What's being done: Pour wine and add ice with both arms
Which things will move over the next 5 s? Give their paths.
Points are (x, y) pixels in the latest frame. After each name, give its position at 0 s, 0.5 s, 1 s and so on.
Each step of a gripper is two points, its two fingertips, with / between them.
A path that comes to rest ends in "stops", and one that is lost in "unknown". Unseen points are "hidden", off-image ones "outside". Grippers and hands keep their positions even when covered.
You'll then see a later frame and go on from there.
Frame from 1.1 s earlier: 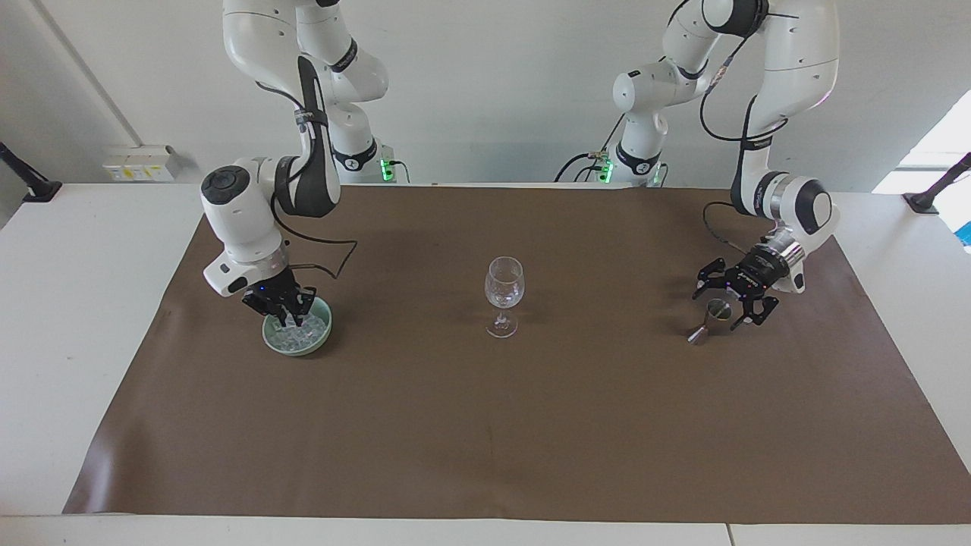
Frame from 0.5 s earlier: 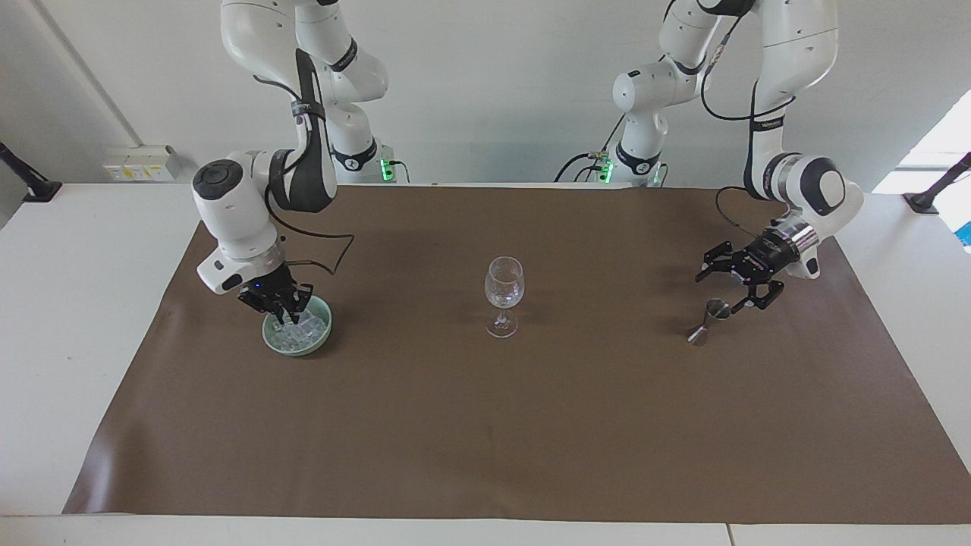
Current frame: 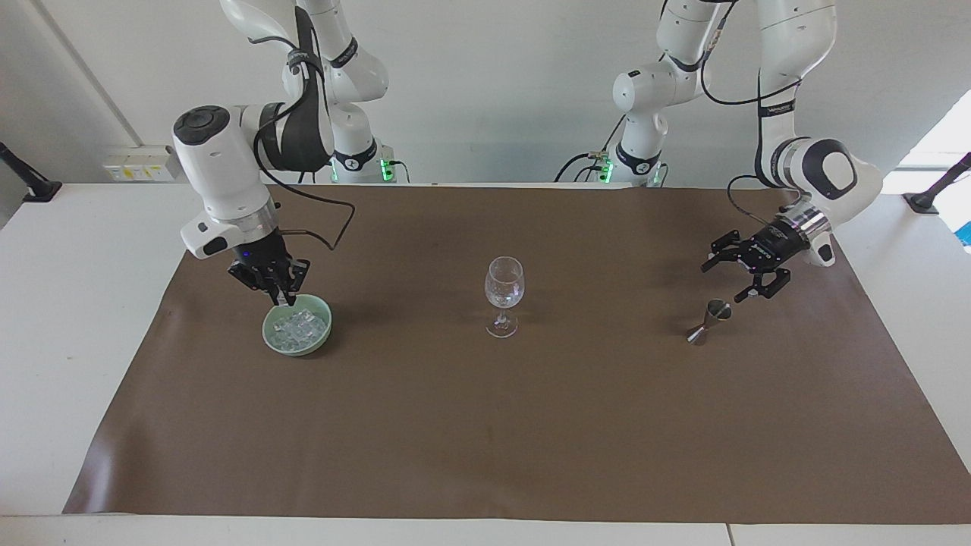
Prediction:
clear ice cube: (287, 302) (317, 279) (364, 270) (446, 255) (483, 257) (504, 258) (507, 266) (507, 271) (507, 277) (505, 294) (505, 294)
robot's left gripper: (738, 300)/(706, 273) (751, 285)/(723, 259) (760, 264)/(744, 242) (763, 236)/(769, 218) (791, 211)/(822, 200) (783, 196)/(834, 194) (773, 190)/(827, 190) (762, 187)/(815, 189) stops
robot's right gripper: (279, 303)/(289, 304) (307, 280)/(319, 281) (379, 266)/(390, 266) (438, 256)/(448, 256) (493, 257)/(503, 257) (503, 260)/(513, 261) (504, 272)/(514, 272) (503, 274)/(513, 275) (494, 273)/(522, 275) (480, 271)/(522, 273) (414, 273)/(459, 279)

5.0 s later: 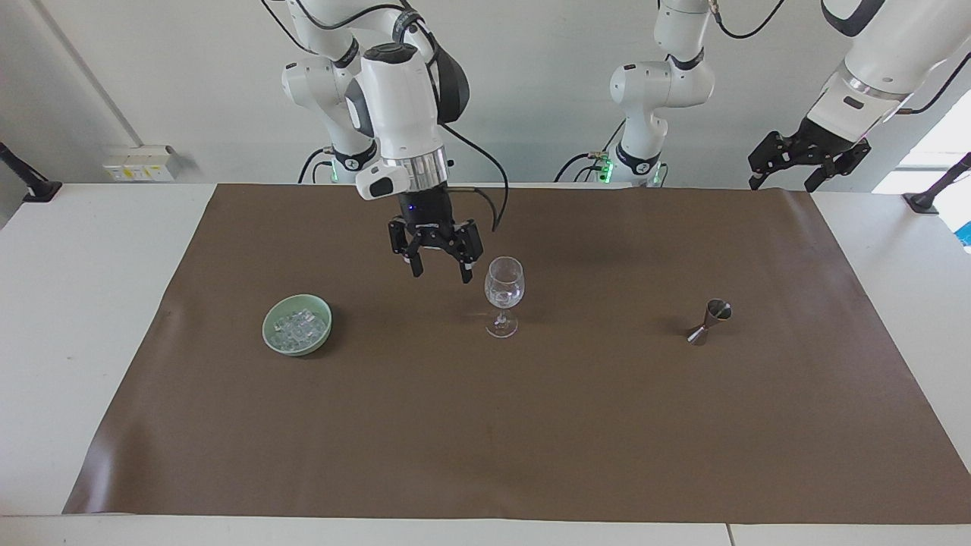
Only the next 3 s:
robot's right gripper: (419, 275)/(464, 280) (353, 256)/(401, 265) (289, 231)/(339, 242) (255, 216)/(305, 225) (235, 204)/(287, 213) (235, 199)/(287, 209) (238, 194)/(289, 200)

